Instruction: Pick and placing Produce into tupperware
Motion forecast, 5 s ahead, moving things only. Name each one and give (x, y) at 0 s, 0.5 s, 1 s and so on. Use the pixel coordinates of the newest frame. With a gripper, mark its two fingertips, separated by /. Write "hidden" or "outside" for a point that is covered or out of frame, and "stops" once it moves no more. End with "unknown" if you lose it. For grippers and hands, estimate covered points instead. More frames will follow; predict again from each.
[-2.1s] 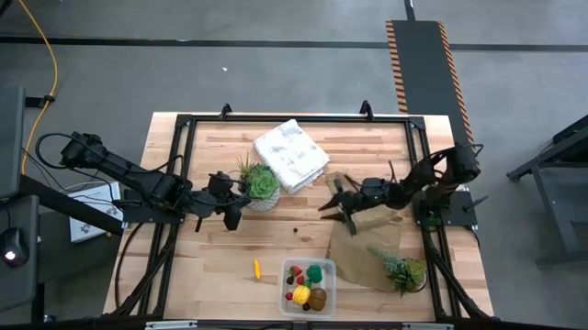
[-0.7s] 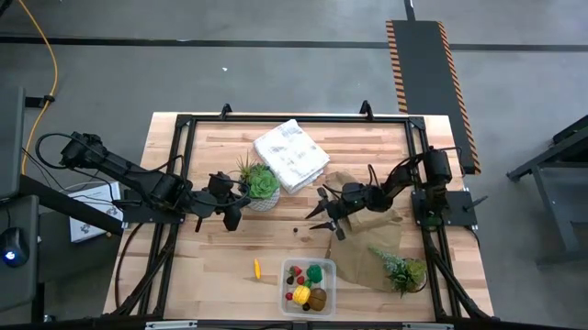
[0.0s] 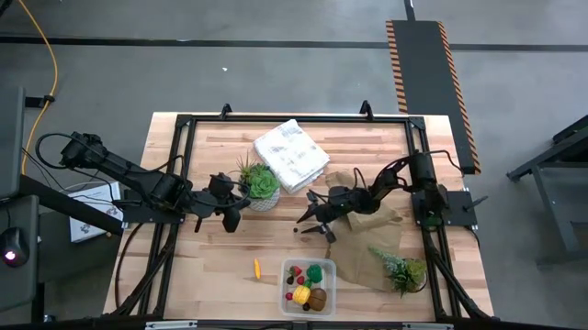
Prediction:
small dark berry: (295, 230) (295, 230) (295, 230) (295, 230) (295, 230) (295, 230) (295, 230) (295, 230) (293, 228) (296, 233) (302, 243)
robot's left gripper: (250, 203)/(250, 203) (249, 208)/(250, 209) (248, 220)/(248, 220) stops

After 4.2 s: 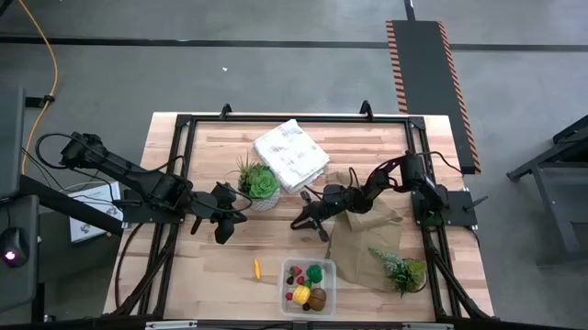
small dark berry: (292, 226) (299, 237) (305, 247) (311, 258) (307, 269) (303, 270) (304, 269) hidden hidden hidden hidden
robot's right gripper: (293, 229)/(292, 227) (291, 226)/(290, 223) (299, 233)/(297, 231) (314, 259)/(311, 257) (308, 271)/(306, 270) (303, 274)/(301, 272) (306, 271)/(305, 269) (308, 270)/(307, 267) (311, 269)/(310, 267) (311, 276)/(310, 274) (307, 278)/(306, 275)

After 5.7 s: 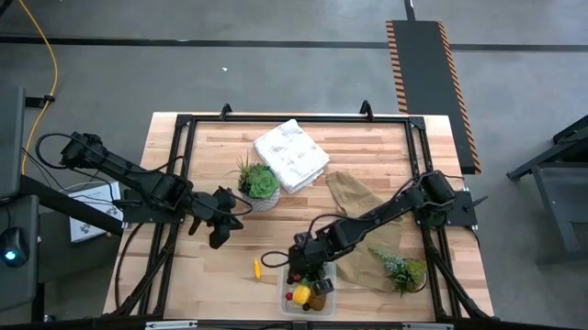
robot's left gripper: (242, 227)/(242, 227) (234, 236)/(234, 236) (232, 228)/(231, 228) (232, 255)/(232, 256) (229, 246)/(227, 250) (240, 232)/(233, 245) (249, 239)/(241, 248) (253, 250)/(244, 258) (257, 261)/(247, 268) (260, 264)/(250, 270) (262, 264)/(252, 270)
robot's right gripper: (304, 277)/(301, 270) (276, 255)/(275, 247) (309, 200)/(310, 190) (336, 197)/(339, 188) (337, 209)/(338, 202) (332, 190)/(335, 185) (327, 193)/(329, 192) (327, 190)/(328, 188) stops

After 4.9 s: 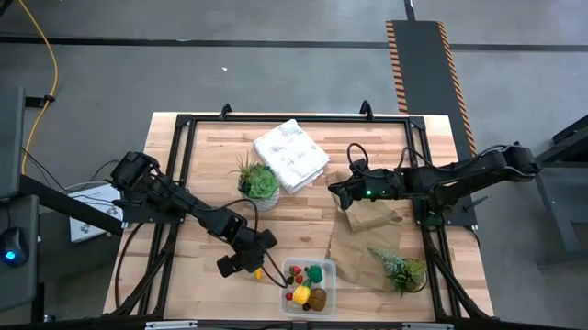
yellow toy banana: (257, 269) (257, 269) (257, 269) (257, 269) (257, 269) (257, 269) (257, 270) (258, 271) (261, 274) (263, 274) (278, 270)
robot's left gripper: (261, 264)/(251, 270) (262, 265)/(252, 271) (262, 266)/(252, 272) (261, 266)/(252, 272) (261, 265)/(252, 271) (261, 265)/(252, 271) (258, 268)/(255, 270) (256, 269)/(255, 270) (259, 271)/(258, 272) (261, 275)/(260, 276) (273, 270)/(272, 271)

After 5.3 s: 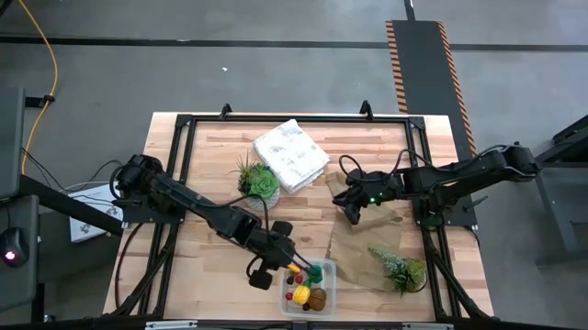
yellow toy banana: (291, 266) (305, 270) (311, 276) (311, 277) (309, 278) (303, 279) stops
robot's left gripper: (286, 266)/(286, 267) (301, 269)/(301, 270) (306, 275)/(305, 276) (308, 278)/(308, 280) (307, 277)/(307, 281) (307, 271)/(306, 277) (309, 232)/(309, 238) (291, 216)/(291, 216) (254, 169)/(254, 170) (204, 152)/(204, 152) (219, 170)/(219, 170)
robot's right gripper: (332, 201)/(333, 198) (332, 207)/(332, 204) (335, 207)/(336, 204) (338, 207)/(338, 204) (338, 207)/(339, 204) (338, 209)/(338, 206) (357, 195)/(357, 194) (391, 174)/(391, 174) (416, 160)/(416, 160) (431, 161)/(431, 161) (421, 172)/(421, 172)

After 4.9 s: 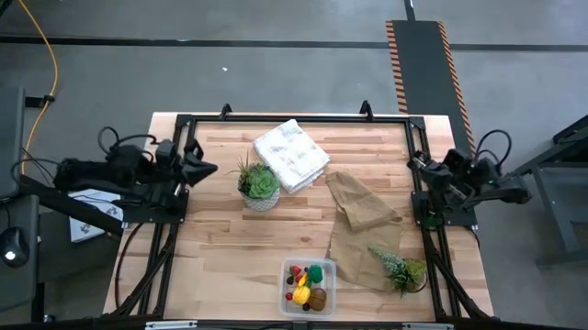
robot's left gripper: (219, 168)/(219, 168) (222, 175)/(222, 175) (224, 184)/(224, 184) (228, 189)/(228, 189) (230, 200)/(230, 200) stops
robot's right gripper: (420, 172)/(420, 172) (414, 177)/(414, 177) (401, 183)/(401, 183) (402, 179)/(402, 179) (401, 180)/(401, 180) (401, 179)/(401, 179) (396, 183)/(396, 183) (384, 193)/(384, 193) (379, 200)/(379, 200) (374, 204)/(374, 204) (372, 206)/(372, 206)

